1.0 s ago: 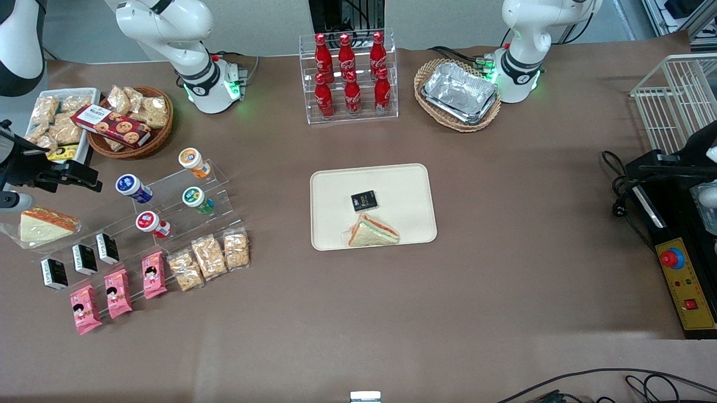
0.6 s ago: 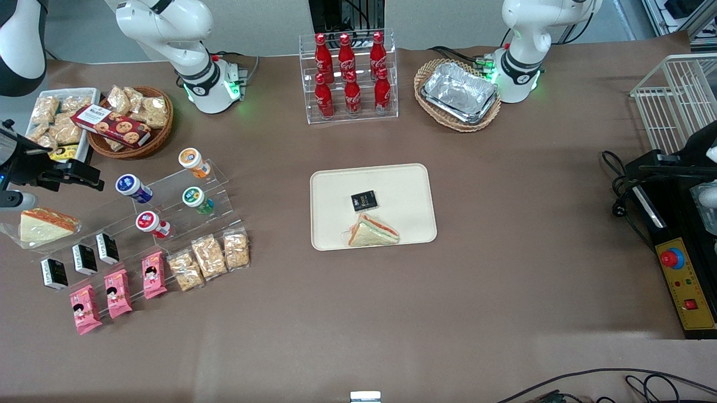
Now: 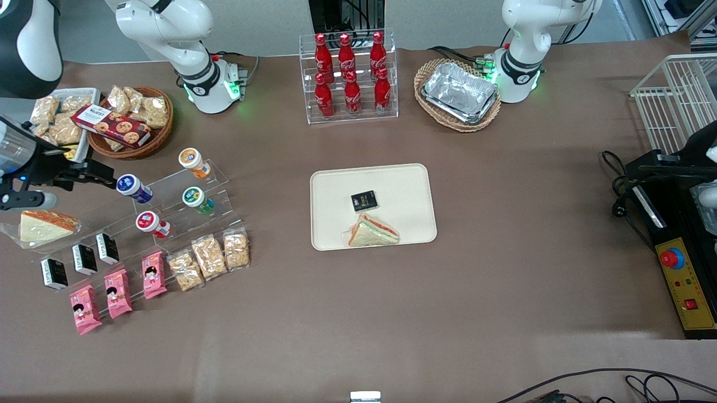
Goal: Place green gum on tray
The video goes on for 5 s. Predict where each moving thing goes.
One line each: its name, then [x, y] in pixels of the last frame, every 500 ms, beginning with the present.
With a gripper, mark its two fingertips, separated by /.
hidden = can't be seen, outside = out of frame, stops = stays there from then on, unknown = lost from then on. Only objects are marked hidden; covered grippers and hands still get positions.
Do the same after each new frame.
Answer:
green gum bottle: [198, 200] [198, 200] [198, 200] [198, 200] [198, 200] [198, 200] [198, 200] [198, 200] [196, 197] [194, 174] [194, 161]
gripper: [75, 186]/[114, 185] [133, 165]/[168, 164] [141, 164]/[175, 163] [159, 185]/[191, 185] [175, 200]/[205, 200] [180, 199]/[210, 198] [183, 199]/[209, 198] [188, 199]/[207, 198] [182, 199]/[201, 197] [150, 172]/[173, 169] [216, 140]/[240, 140]

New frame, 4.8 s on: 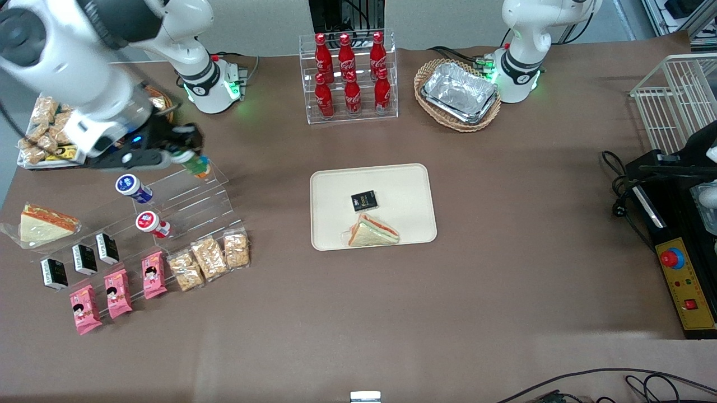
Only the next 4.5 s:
green gum bottle: [194, 161] hidden hidden hidden hidden hidden [330, 180] stops
gripper: [177, 153]/[201, 151] [268, 143]/[291, 144] [317, 168]/[337, 171] [331, 171]/[349, 172] [325, 175]/[342, 177] [322, 177]/[341, 180] [311, 182]/[339, 183] [242, 188]/[278, 187] [149, 206]/[188, 205] [90, 187]/[129, 185]

